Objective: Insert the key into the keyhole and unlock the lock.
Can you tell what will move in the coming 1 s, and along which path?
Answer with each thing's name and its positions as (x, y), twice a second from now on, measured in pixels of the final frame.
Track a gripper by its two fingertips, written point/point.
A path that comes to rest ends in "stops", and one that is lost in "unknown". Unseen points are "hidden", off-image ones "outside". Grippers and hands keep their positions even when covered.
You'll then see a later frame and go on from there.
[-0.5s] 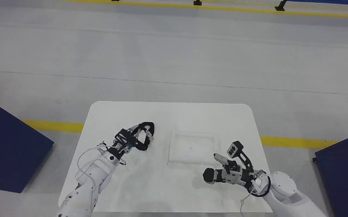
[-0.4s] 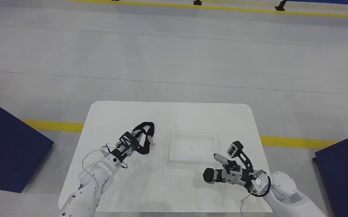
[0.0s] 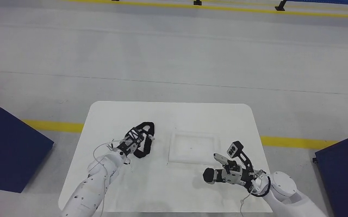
robot's left gripper: (142, 130)/(143, 131) (139, 130)/(147, 139) (126, 126)/(154, 148)

